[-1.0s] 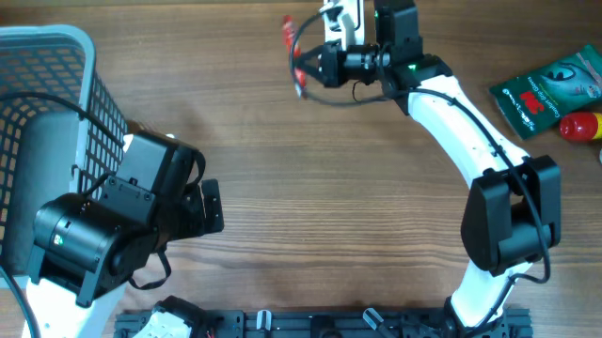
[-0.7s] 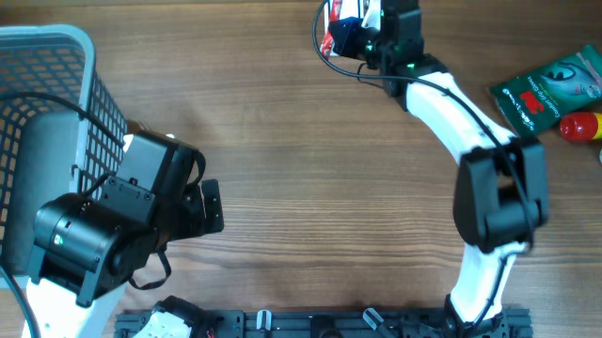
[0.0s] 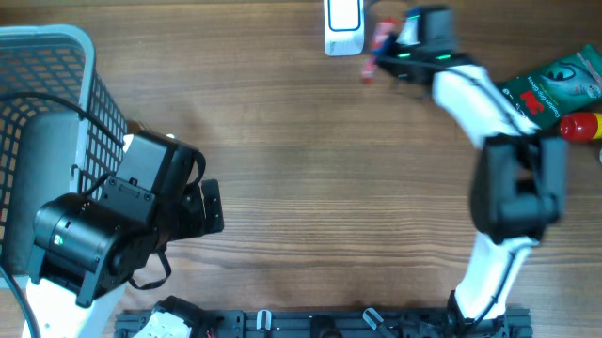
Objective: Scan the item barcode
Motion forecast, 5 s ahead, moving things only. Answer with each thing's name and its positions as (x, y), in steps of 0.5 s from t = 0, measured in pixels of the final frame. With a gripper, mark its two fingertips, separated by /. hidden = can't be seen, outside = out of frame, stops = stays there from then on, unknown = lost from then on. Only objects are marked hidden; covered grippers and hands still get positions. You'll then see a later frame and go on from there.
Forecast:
red stick sachet: (378, 51) (512, 67) (541, 104) (545, 109) stops
robot's left gripper: (149, 210)/(212, 202) (149, 210)/(212, 202) (149, 210)/(212, 202) (149, 210)/(212, 202) (149, 210)/(212, 202) (149, 210)/(212, 202) (149, 210)/(212, 202) (149, 210)/(212, 202) (167, 86)/(234, 93) (157, 158)/(215, 170) (170, 179)/(219, 182)
robot's right gripper: (382, 54)/(383, 54) (538, 94)/(548, 100) (516, 35)/(560, 57) (501, 97)/(553, 112) (453, 155)/(523, 122) (436, 175)/(492, 156) (430, 174)/(475, 171) stops

